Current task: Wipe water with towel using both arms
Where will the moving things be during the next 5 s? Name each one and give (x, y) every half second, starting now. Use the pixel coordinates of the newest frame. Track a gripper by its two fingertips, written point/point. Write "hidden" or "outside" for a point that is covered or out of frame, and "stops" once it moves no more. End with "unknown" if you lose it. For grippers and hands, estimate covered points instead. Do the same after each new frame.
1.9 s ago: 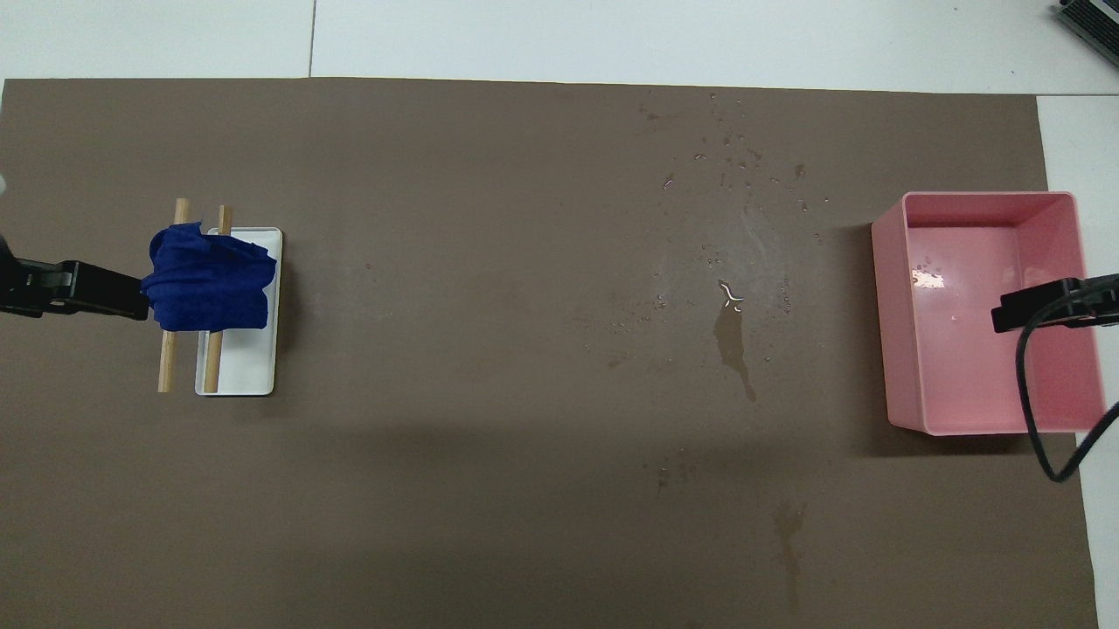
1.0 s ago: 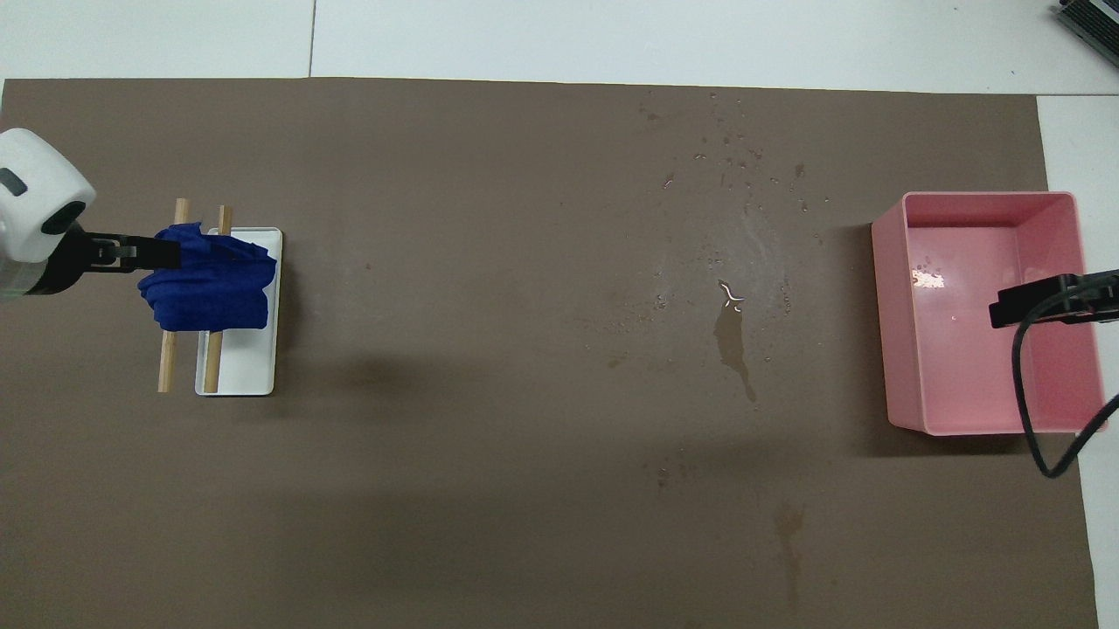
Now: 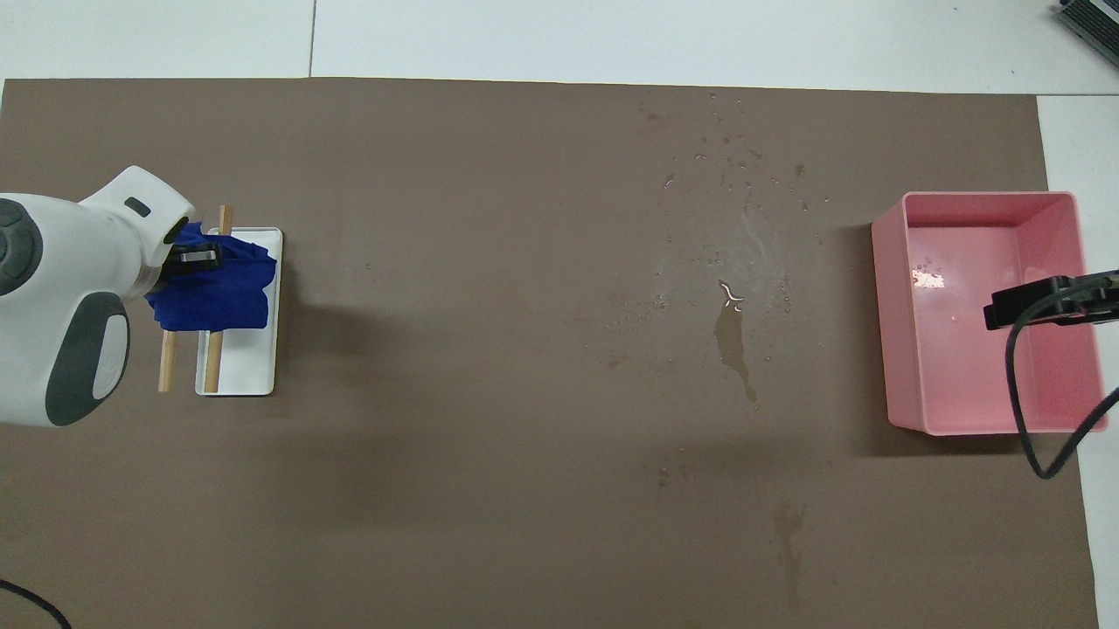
blue towel: (210, 280) (207, 280) (217, 279) (326, 267) (538, 239) (608, 246) (667, 277) (693, 309) (700, 312) (715, 340) (739, 367)
robot's left gripper: (205, 258)/(151, 264) (172, 260)/(161, 260) (199, 255)/(193, 258) (376, 225)/(374, 233) (516, 203)/(518, 212) (593, 222)/(596, 230) (645, 250)/(648, 258) (692, 285)/(694, 294) (694, 298)/(697, 307) (689, 283)/(699, 320) (559, 181)/(559, 272)
robot's right gripper: (1090, 313)/(992, 318) (1090, 313)/(992, 318) (1091, 313)/(992, 318) (1086, 312)/(988, 319) (921, 309)/(849, 279) (767, 312)/(738, 232) (720, 302)/(707, 216) (691, 329)/(673, 251) (690, 304)/(681, 272) (703, 318)/(697, 310) (743, 364)/(735, 361)

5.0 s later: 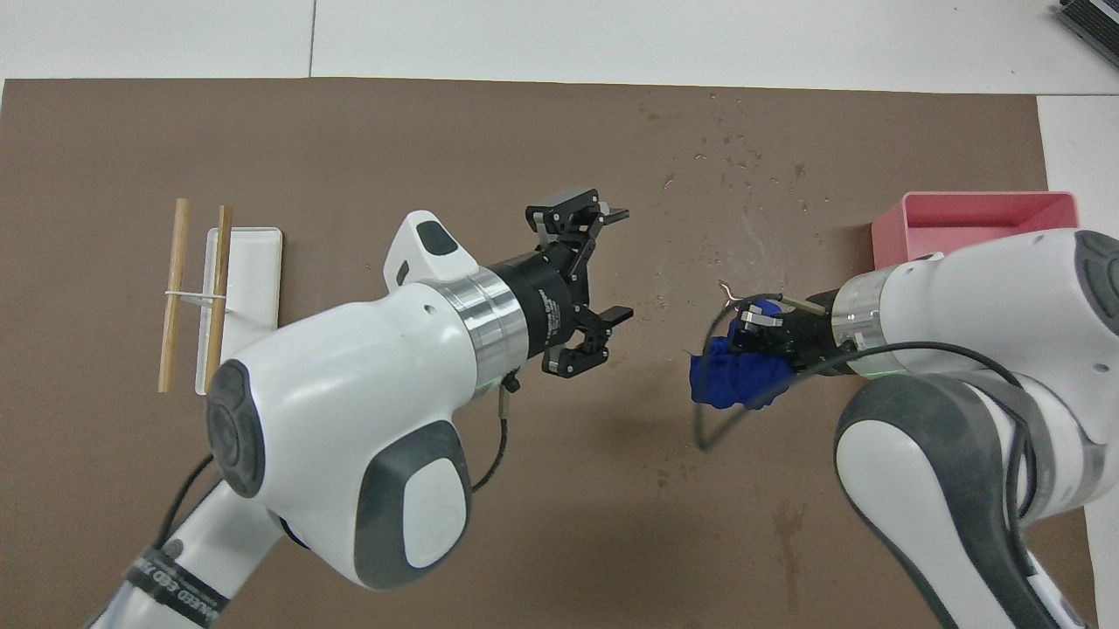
blue towel: (740, 367) (757, 355) (774, 342) (753, 335) (743, 334) (739, 320) (731, 300) (729, 254) (757, 218) (780, 212) (913, 239)
robot's left gripper: (554, 178)/(553, 270) (414, 125)/(374, 200) (296, 184)/(209, 211) (196, 256)/(96, 251) (193, 302)/(98, 298) (183, 308)/(86, 305) stops
robot's right gripper: (743, 365)/(735, 363) (738, 378)/(730, 378) (771, 337)/(763, 338) (734, 327)/(727, 327) (728, 329)/(720, 329) (729, 317)/(722, 318) (716, 276)/(709, 277) (717, 243)/(710, 245) (752, 206)/(744, 208) (796, 189)/(787, 192) (933, 213)/(923, 218)

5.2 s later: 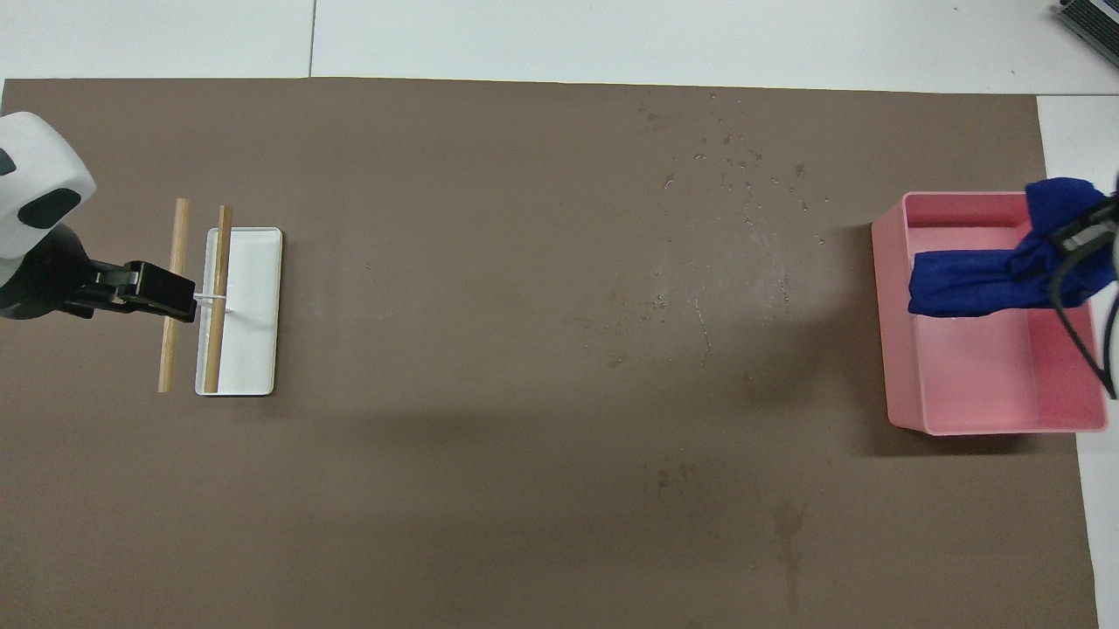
blue towel: (1014, 264) (1042, 324) (976, 329) stops
robot's right gripper: (1051, 233)/(1040, 239) outside/(1115, 272) outside/(1074, 313) (1069, 281)/(998, 317) (1033, 305)/(941, 337) (1012, 297)/(919, 314) (1003, 311)/(911, 322) (1006, 312)/(914, 323) (1015, 312)/(922, 321) stops

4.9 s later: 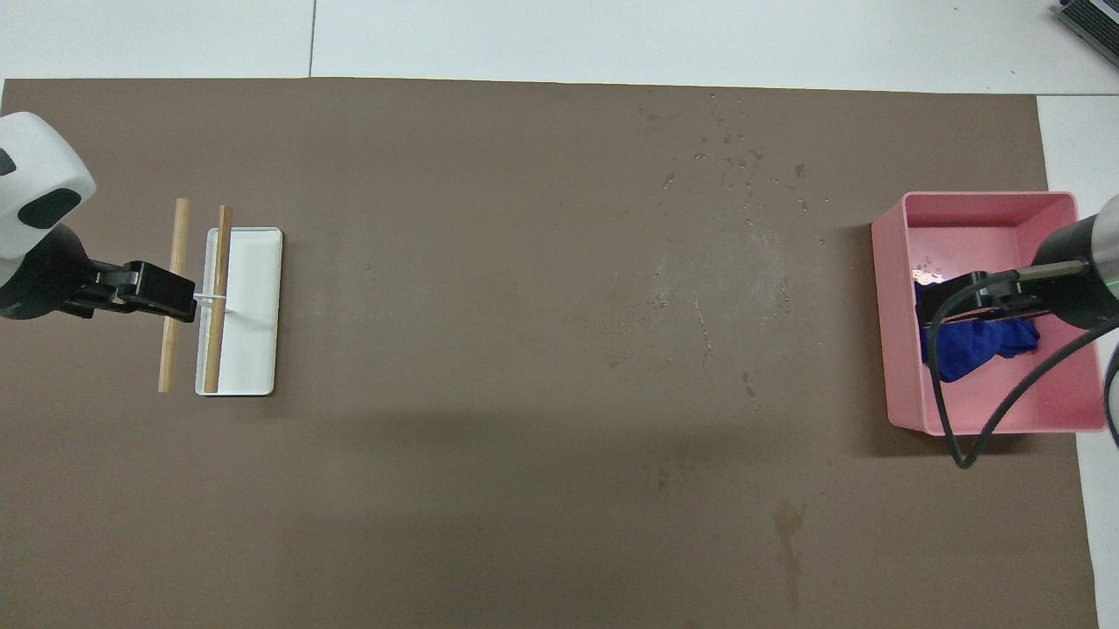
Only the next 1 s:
robot's right gripper: (1016, 309)/(923, 316) (1082, 312)/(988, 309) (1074, 311)/(980, 309)

